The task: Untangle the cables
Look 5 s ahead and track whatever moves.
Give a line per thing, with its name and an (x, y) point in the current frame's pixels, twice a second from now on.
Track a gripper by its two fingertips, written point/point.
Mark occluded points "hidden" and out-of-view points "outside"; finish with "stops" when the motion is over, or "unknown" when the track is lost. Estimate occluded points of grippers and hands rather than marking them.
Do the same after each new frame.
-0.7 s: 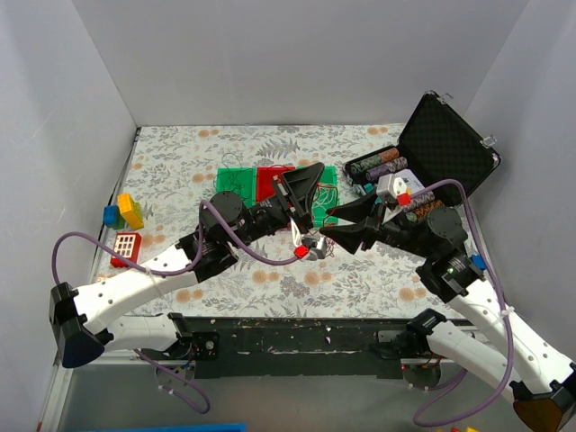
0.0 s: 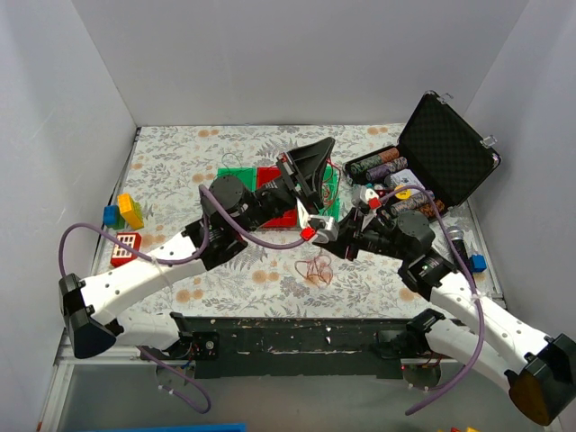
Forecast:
thin red cable: (329, 185) (338, 140) (337, 121) (329, 137) (276, 141) (274, 143) (270, 151) (275, 151) (275, 166) (277, 182) (277, 187)
thin red cable: (315, 269) (315, 254) (316, 271) stops
robot's left gripper: (333, 140)/(334, 141) (335, 85)/(336, 86) (328, 34)/(331, 36) (305, 62)/(307, 64) (259, 87)/(261, 88) (249, 94)/(251, 95) (253, 113)/(255, 114) (258, 104)/(260, 105) (262, 124)/(264, 125) (266, 139)/(268, 140) (267, 155)/(268, 156)
robot's right gripper: (312, 239)/(313, 237) (311, 258)/(313, 255) (314, 267)/(316, 264) (319, 253)/(323, 249) (324, 251)/(327, 249) (325, 251)/(328, 249) (327, 251)/(330, 250) stops

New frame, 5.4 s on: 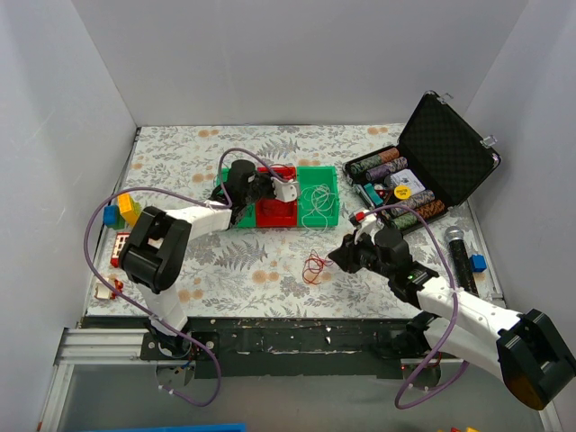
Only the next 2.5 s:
thin red cable: (315, 267) (314, 268) (310, 270) (291, 226) (279, 202) (275, 203)
robot's left gripper: (276, 174)/(276, 175) (273, 153)/(281, 181) (221, 109)/(247, 131) (204, 122)/(232, 133) (192, 139)/(221, 142) (190, 144)/(219, 145)
robot's right gripper: (329, 254)/(331, 252) (319, 258)/(329, 251) (310, 261)/(317, 256) (304, 236)/(304, 236) (266, 165)/(266, 165) (277, 181)/(279, 181)

